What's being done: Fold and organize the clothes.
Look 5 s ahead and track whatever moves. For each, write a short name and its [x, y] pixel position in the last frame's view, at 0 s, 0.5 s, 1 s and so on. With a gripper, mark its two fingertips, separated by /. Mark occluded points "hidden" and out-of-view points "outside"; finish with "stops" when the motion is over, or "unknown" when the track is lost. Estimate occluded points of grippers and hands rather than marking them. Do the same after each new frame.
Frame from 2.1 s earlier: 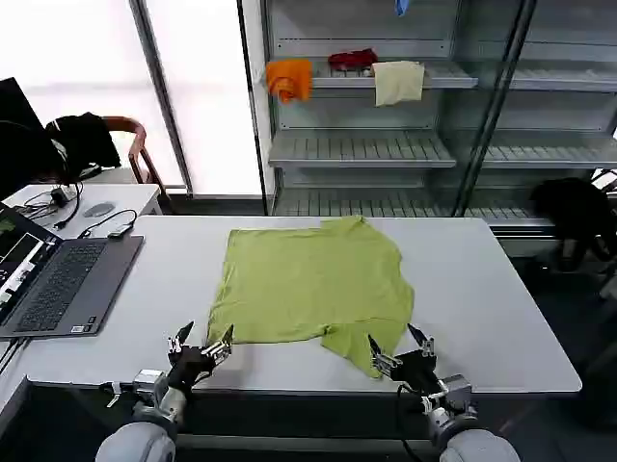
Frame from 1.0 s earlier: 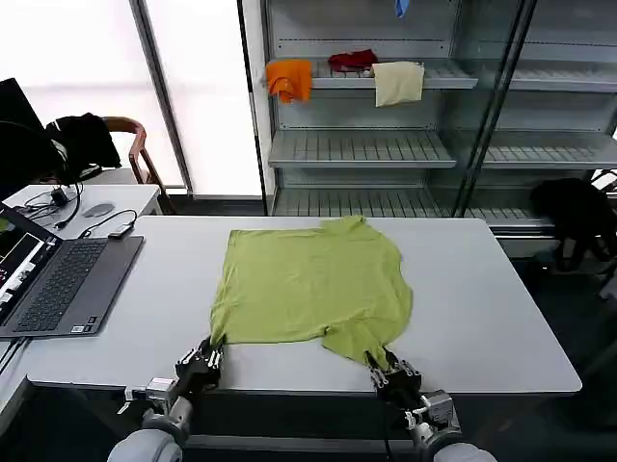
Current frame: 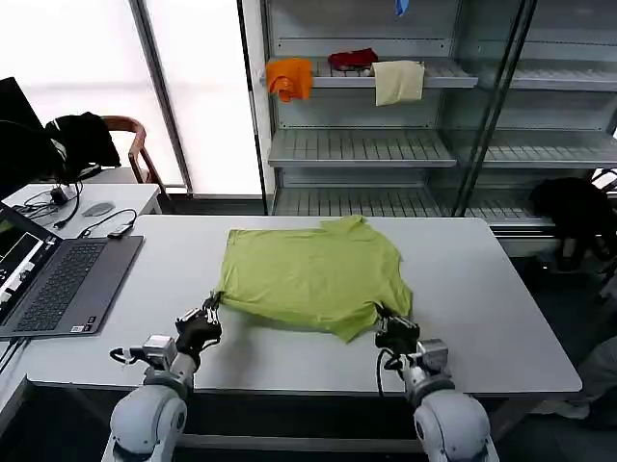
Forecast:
green T-shirt: [314, 275] [313, 267] [312, 265] [312, 265] [312, 265] [313, 265] [314, 268] [312, 283] [304, 311] [300, 318] [298, 320]
robot's left gripper: [217, 294]/[217, 294] [219, 273]/[219, 273] [208, 272]/[238, 273] [199, 269]/[230, 270] [204, 286]/[234, 288] [221, 291]/[222, 291] [224, 294]/[224, 294] [213, 305]/[213, 305] [195, 343]/[195, 343] [169, 363]/[206, 361] [158, 348]/[197, 345]
robot's right gripper: [376, 289]/[376, 289] [372, 257]/[372, 257] [364, 252]/[393, 247] [375, 254]/[404, 249] [387, 282]/[417, 277] [400, 290]/[400, 290] [399, 296]/[399, 296] [399, 308]/[399, 308] [399, 340]/[399, 340] [382, 360]/[416, 351] [393, 331]/[429, 322]

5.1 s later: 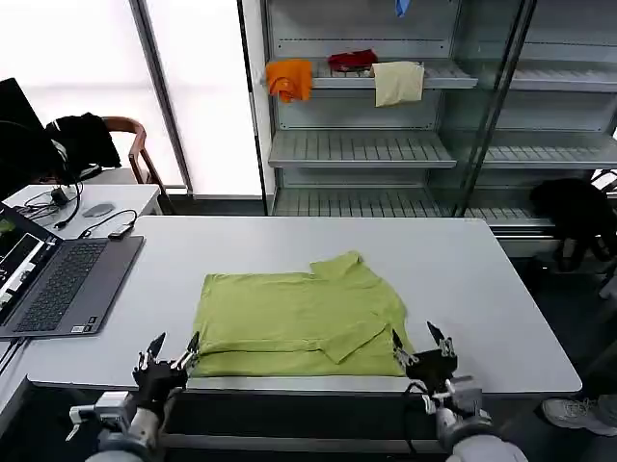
green T-shirt: [298, 320] [298, 320] [298, 320] [298, 320] [297, 320] [294, 319] [294, 322] [294, 332] [296, 337] stops
robot's left gripper: [160, 338]/[198, 336] [184, 280]/[217, 279] [197, 265]/[226, 267] [206, 273]/[211, 274] [212, 278]/[212, 278] [211, 273]/[211, 273] [209, 269]/[209, 269] [203, 292]/[203, 292] [192, 311]/[222, 317] [188, 314]/[218, 319] [179, 323]/[211, 323]
robot's right gripper: [389, 319]/[425, 311] [358, 263]/[387, 257] [340, 247]/[367, 242] [342, 249]/[352, 247] [342, 255]/[342, 255] [342, 249]/[342, 249] [352, 249]/[352, 249] [362, 284]/[362, 284] [353, 306]/[384, 299] [377, 307]/[408, 299] [386, 283]/[420, 277]

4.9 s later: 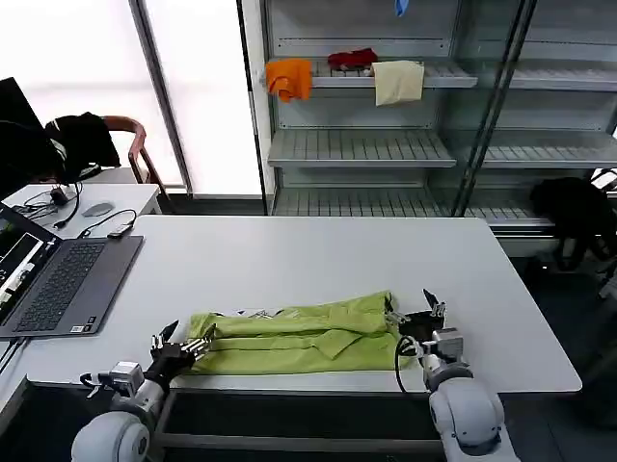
green T-shirt: [297, 338] [297, 338] [298, 338] [271, 334] [204, 323] [192, 318] [217, 322] [219, 326] stops
robot's left gripper: [180, 318]/[212, 320] [188, 331]/[196, 330] [200, 335]/[200, 335] [190, 322]/[190, 322] [99, 281]/[99, 281] [138, 268]/[138, 268] [237, 290]/[237, 290] [246, 298]/[278, 310] [264, 313]/[296, 324] [212, 289]/[247, 295] [164, 301]/[198, 303]
robot's right gripper: [387, 290]/[420, 284] [385, 272]/[418, 266] [388, 268]/[421, 263] [394, 267]/[427, 262] [399, 274]/[431, 268] [401, 284]/[432, 277] stops

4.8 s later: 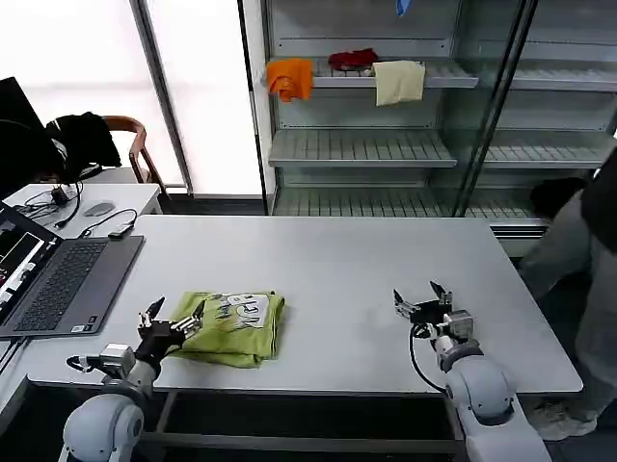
green T-shirt: [222, 327] [223, 327] [224, 327] [195, 316] [130, 288] [136, 289] [202, 292] [257, 297] [265, 302] stops
robot's left gripper: [170, 295]/[204, 297] [167, 314]/[196, 315] [184, 319]/[185, 319] [177, 309]/[177, 309] [105, 268]/[106, 268] [113, 246]/[114, 246] [218, 278]/[219, 278] [275, 262]/[304, 281] [237, 236]/[271, 244] [185, 254]/[219, 255] [165, 273]/[198, 272]
robot's right gripper: [396, 286]/[427, 278] [395, 287]/[427, 280] [396, 288]/[427, 281] [398, 288]/[429, 280] [395, 290]/[426, 282] [399, 298]/[430, 291] [396, 293]/[427, 285] [377, 286]/[408, 278] [320, 284]/[349, 276] [292, 297]/[316, 293] [302, 302]/[302, 302]

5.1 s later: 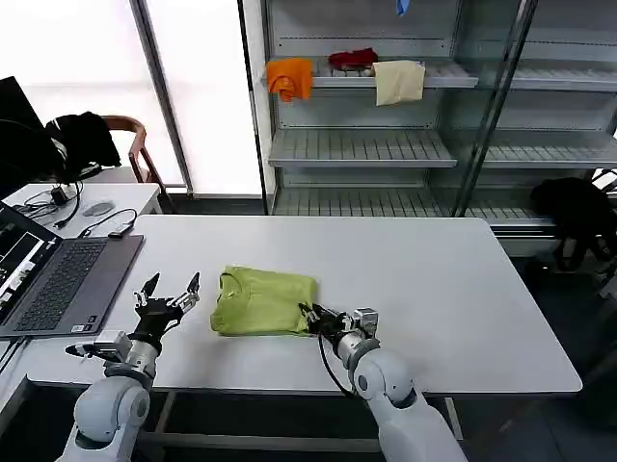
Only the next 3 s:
green T-shirt: [265, 302] [281, 303] [301, 303] [308, 303] stops
robot's right gripper: [304, 302]/[304, 302] [317, 299]/[317, 299] [341, 296]/[341, 296] [332, 299]/[360, 293] [338, 300]/[367, 291] [390, 284]/[421, 275] [408, 278]/[439, 270]

